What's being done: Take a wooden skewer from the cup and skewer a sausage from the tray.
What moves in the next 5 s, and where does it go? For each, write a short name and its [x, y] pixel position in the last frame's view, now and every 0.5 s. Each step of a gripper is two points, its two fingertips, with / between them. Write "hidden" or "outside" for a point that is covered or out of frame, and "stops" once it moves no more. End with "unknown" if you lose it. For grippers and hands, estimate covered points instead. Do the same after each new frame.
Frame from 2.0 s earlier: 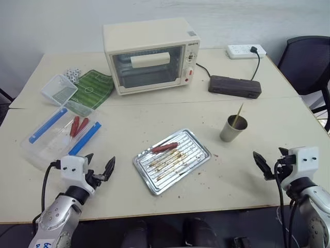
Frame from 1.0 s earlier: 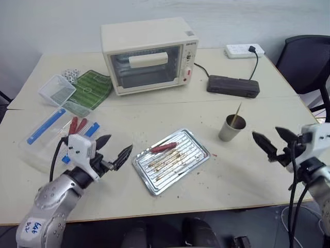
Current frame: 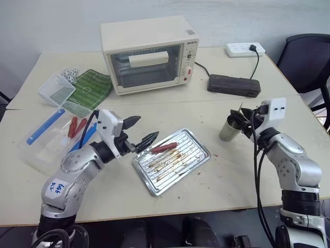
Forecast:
wooden skewer: [235, 120] [236, 121] [242, 117] [241, 79] [181, 96] [168, 102] [167, 100] [169, 99] [169, 99] [167, 97] [154, 100]
left gripper: [141, 117]/[159, 131] [144, 118]/[162, 132] [147, 117]/[165, 133] [152, 114]/[170, 129] [149, 107]/[168, 123] [159, 97]/[174, 108] [160, 98]/[174, 108] [165, 100]/[169, 103] [166, 99]/[170, 102] [164, 98]/[166, 100] [147, 103]/[150, 106]
right gripper: [230, 110]/[241, 108] [233, 110]/[238, 109] [239, 104]/[241, 103] [251, 50]/[254, 49] [187, 79]/[190, 78] [174, 84]/[176, 83] [174, 82]/[177, 81] [175, 81]/[178, 80] [175, 81]/[177, 79] [175, 79]/[178, 77] [172, 85]/[177, 79]

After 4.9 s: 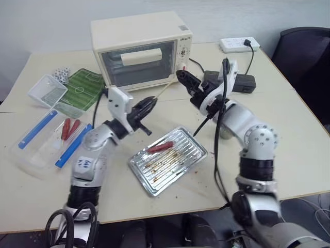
wooden skewer: [161, 92] [123, 128] [120, 130] [120, 131] [122, 131] [122, 130] [123, 130] [131, 137] [139, 144] [147, 148] [151, 148]
red sausage: [162, 147] [162, 147] [162, 147] [162, 147] [161, 148] [160, 149] [162, 149] [173, 145] [184, 140] [187, 143] [184, 144]
left gripper: [155, 97]/[157, 99] [119, 128]/[121, 131] [118, 129]/[121, 132] [120, 130]/[122, 133] [121, 129]/[124, 132] [121, 128]/[124, 131] [122, 128]/[125, 131] [128, 136]/[130, 139] [134, 143]/[135, 147] [141, 147]/[141, 151] [144, 146]/[145, 151]
right gripper: [176, 72]/[180, 70] [158, 137]/[163, 113] [159, 144]/[161, 129] [159, 149]/[160, 141] [160, 152]/[159, 143] [160, 153]/[158, 145] [162, 152]/[161, 146] [173, 148]/[172, 142] [183, 144]/[183, 137] [188, 146]/[187, 139] [185, 147]/[185, 141]

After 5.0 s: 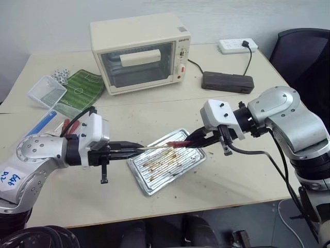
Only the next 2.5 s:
wooden skewer: [151, 148] [162, 146] [164, 145] [144, 136] [66, 124] [59, 135]
red sausage: [184, 144] [180, 144] [181, 143] [160, 129] [77, 113] [65, 130]
left gripper: [144, 146]/[145, 151] [155, 144]/[156, 148] [158, 143]/[158, 147] [139, 134]/[140, 138] [63, 125]/[66, 129] [40, 132]/[48, 135]
right gripper: [185, 147]/[185, 141] [180, 148]/[180, 141] [180, 156]/[174, 137] [186, 133]/[186, 110] [191, 126]/[192, 99] [185, 127]/[186, 99]

